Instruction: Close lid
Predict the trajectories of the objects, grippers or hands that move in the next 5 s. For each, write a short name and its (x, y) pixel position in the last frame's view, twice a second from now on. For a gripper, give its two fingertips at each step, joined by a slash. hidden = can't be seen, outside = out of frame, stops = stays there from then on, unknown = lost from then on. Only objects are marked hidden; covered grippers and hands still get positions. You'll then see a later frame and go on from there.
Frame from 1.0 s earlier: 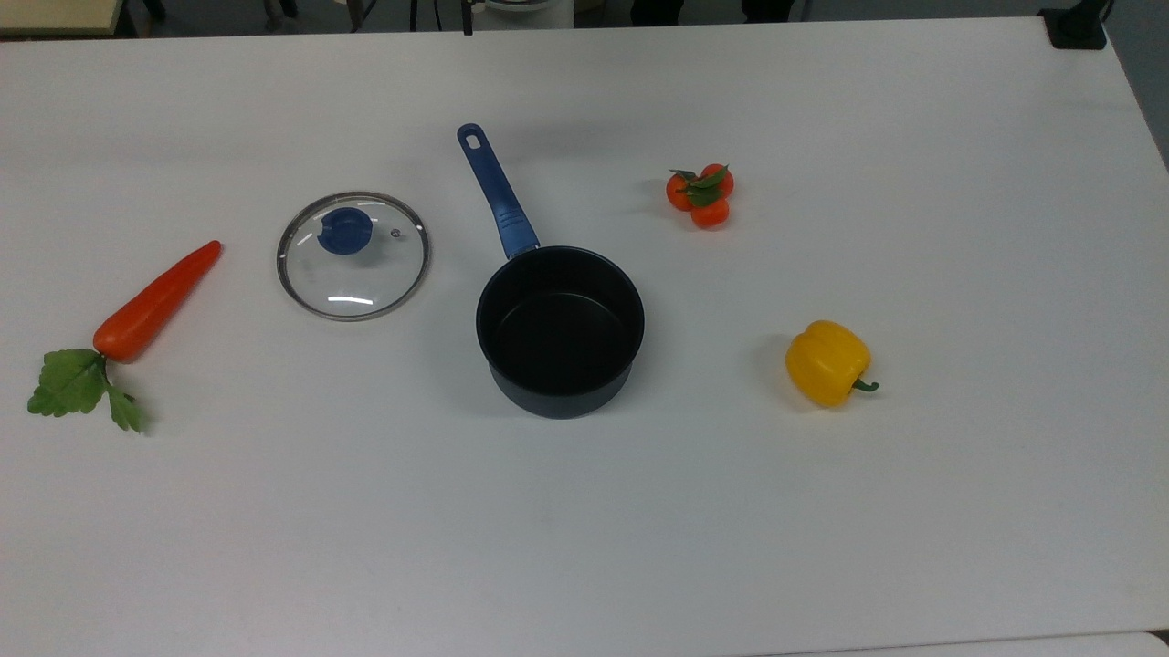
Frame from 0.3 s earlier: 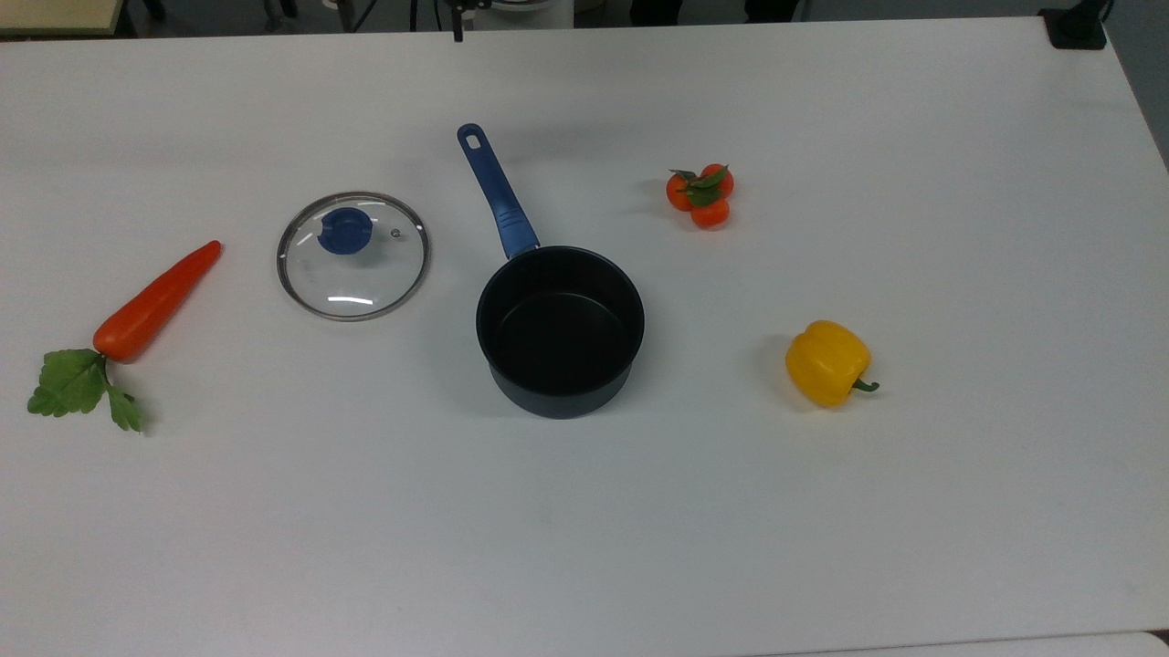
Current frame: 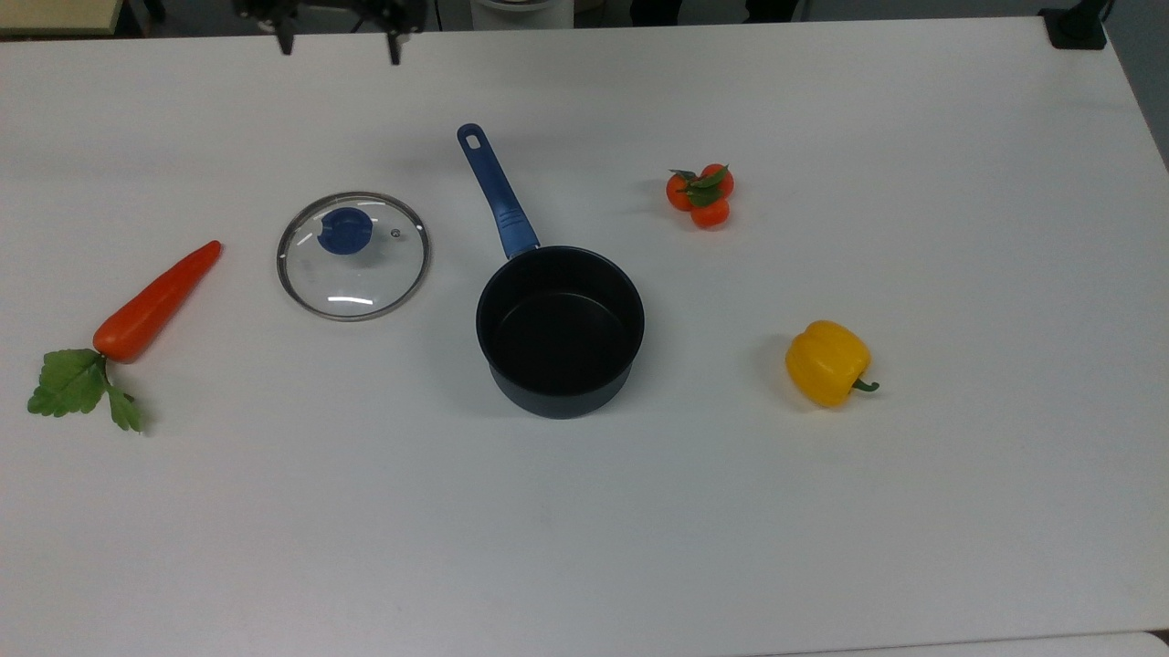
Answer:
glass lid with blue knob: (353, 256) (353, 256) (353, 256) (353, 256) (356, 256) (356, 254) (342, 224) (412, 221) (490, 255) (526, 306) (542, 321)
gripper: (296, 47)/(395, 56) (266, 127)/(355, 136) (280, 189)/(362, 196) (295, 222)/(374, 228) (320, 234)/(377, 238) (325, 233)/(374, 238) (310, 200)/(362, 206) (367, 193)/(426, 194) (461, 232)/(521, 227) (493, 288)/(550, 281) (513, 301)/(568, 293)

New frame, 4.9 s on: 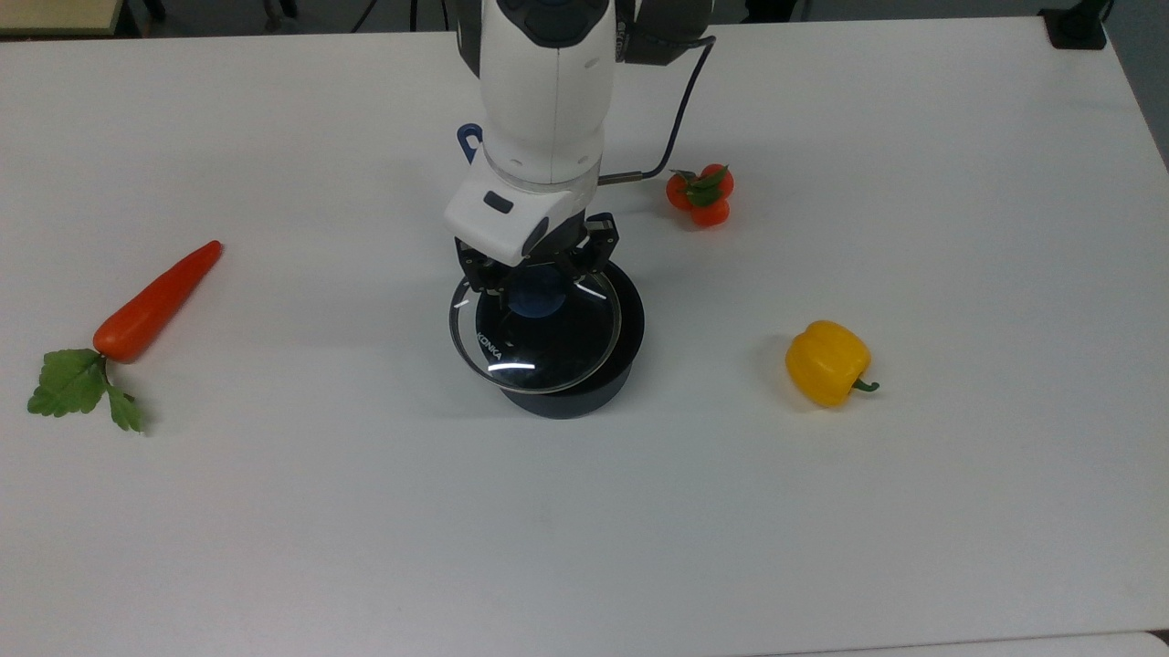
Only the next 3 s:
glass lid with blue knob: (535, 321) (556, 321) stops
gripper: (505, 300)/(561, 292) (527, 302)/(582, 292) (536, 302)/(591, 291) (535, 303)/(590, 293) (520, 301)/(606, 285) (484, 213)/(581, 212) (391, 50)/(494, 61)

